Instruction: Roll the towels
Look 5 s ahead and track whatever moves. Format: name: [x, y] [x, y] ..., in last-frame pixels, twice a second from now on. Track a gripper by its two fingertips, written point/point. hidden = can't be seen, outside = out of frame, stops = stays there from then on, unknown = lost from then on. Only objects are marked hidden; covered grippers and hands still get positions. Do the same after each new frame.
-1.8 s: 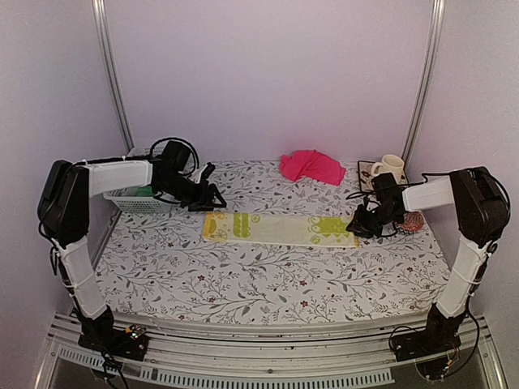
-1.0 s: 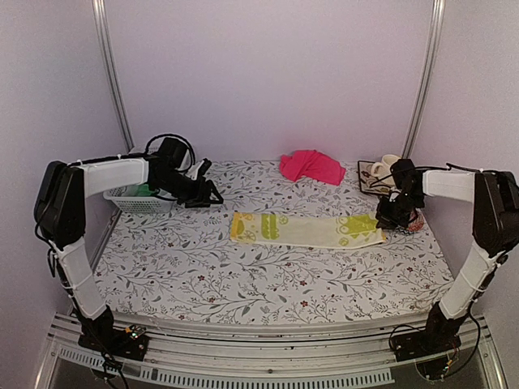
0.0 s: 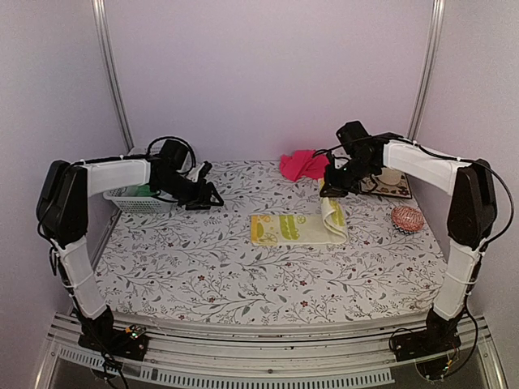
robot's left gripper: [210, 207]/[222, 204] [208, 211]/[220, 208] [207, 213]/[219, 210] [207, 213]/[219, 210] [208, 213]/[219, 209] [207, 214]/[219, 211] [209, 212]/[220, 208] [218, 206]/[229, 201] [203, 222]/[215, 216] [199, 227]/[211, 222] [199, 231]/[210, 225]
robot's right gripper: [322, 195]/[323, 196] [300, 198]/[300, 198] [291, 196]/[292, 196] [284, 208]/[284, 209] [279, 213]/[280, 213] [273, 212]/[278, 213] [266, 208]/[277, 210] [264, 204]/[278, 201] [250, 228]/[264, 220] [256, 237]/[269, 228] [258, 237]/[268, 230]

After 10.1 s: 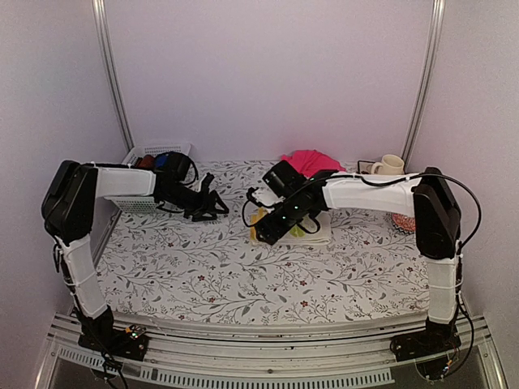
robot's left gripper: [218, 217]/[229, 212] [262, 209]/[273, 205] [263, 219]/[274, 216] [256, 221]/[269, 219] [260, 219]/[271, 217] [258, 250]/[269, 249] [257, 246]/[269, 244] [266, 216]/[277, 213] [247, 213]/[266, 210] [225, 193]/[242, 203] [215, 165]/[236, 185]
robot's right gripper: [261, 237]/[278, 222] [321, 201]/[342, 199] [320, 213]/[340, 213] [316, 216]/[337, 215] [307, 194]/[333, 192] [312, 200]/[337, 195] [317, 213]/[343, 205] [316, 233]/[342, 224] [315, 232]/[342, 220] [319, 237]/[335, 209] [314, 229]/[327, 198]

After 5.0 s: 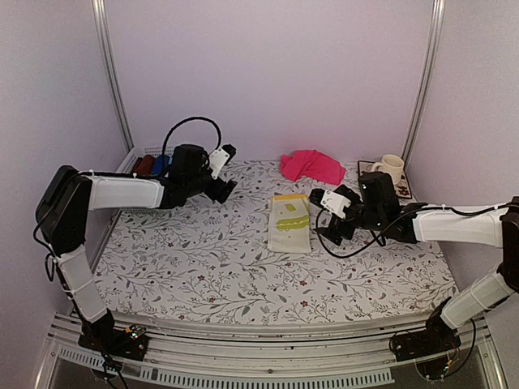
cream towel with yellow-green print: [289, 224] [289, 224] [289, 224] [289, 224] [289, 226] [289, 228] [288, 231] [286, 231] stops
robot's left gripper: [215, 166]/[236, 185] [246, 192]/[257, 218] [268, 231]/[266, 260] [273, 234]/[271, 255] [271, 248]/[271, 250] [272, 256]/[272, 256] [269, 257]/[269, 257] [266, 253]/[266, 253] [266, 251]/[266, 252] [264, 251]/[264, 251] [264, 264]/[264, 264]
robot's right gripper: [314, 230]/[327, 198] [313, 235]/[324, 203] [313, 237]/[324, 206] [314, 234]/[328, 205] [315, 233]/[329, 203] [315, 253]/[319, 219] [308, 270]/[305, 237] [301, 265]/[300, 239] [299, 256]/[299, 247] [297, 251]/[297, 250] [299, 262]/[299, 261]

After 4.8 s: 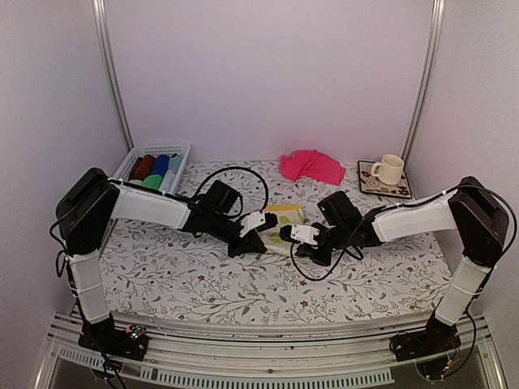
robot's left gripper: [265, 250]/[265, 251] [263, 265]/[263, 266] [261, 259]/[262, 264] [253, 256]/[256, 264] [259, 240]/[262, 249] [265, 238]/[268, 246] [265, 246]/[269, 253] stops
robot's right gripper: [297, 254]/[297, 254] [298, 265]/[298, 264] [298, 256]/[299, 255] [299, 258]/[300, 256] [296, 254]/[298, 252] [295, 253]/[297, 250] [295, 251]/[297, 248] [301, 248]/[308, 233] [305, 258]/[306, 233] [300, 265]/[298, 244] [294, 255]/[293, 246]

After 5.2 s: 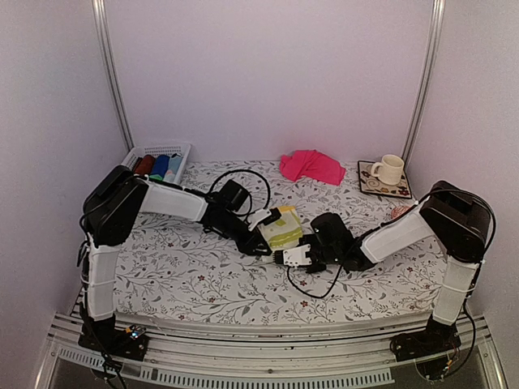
cream towel with yellow-green print: [281, 234] [278, 241] [276, 245] [276, 246] [276, 246] [275, 246] [277, 242] [280, 234] [278, 228] stops
robot's left gripper: [266, 248]/[269, 253] [243, 240]/[249, 255] [254, 254]/[255, 273] [259, 257]/[259, 276] [259, 264]/[259, 272] [262, 269]/[262, 271] [260, 261]/[260, 262] [263, 252]/[263, 253] [261, 244]/[261, 244] stops
robot's right gripper: [293, 254]/[293, 252] [288, 264]/[288, 262] [285, 267]/[285, 265] [285, 270]/[285, 268] [285, 269]/[286, 268] [288, 268]/[289, 257] [296, 263]/[296, 245] [294, 266]/[292, 247] [290, 264]/[288, 246] [284, 252]/[284, 237] [280, 247]/[280, 244]

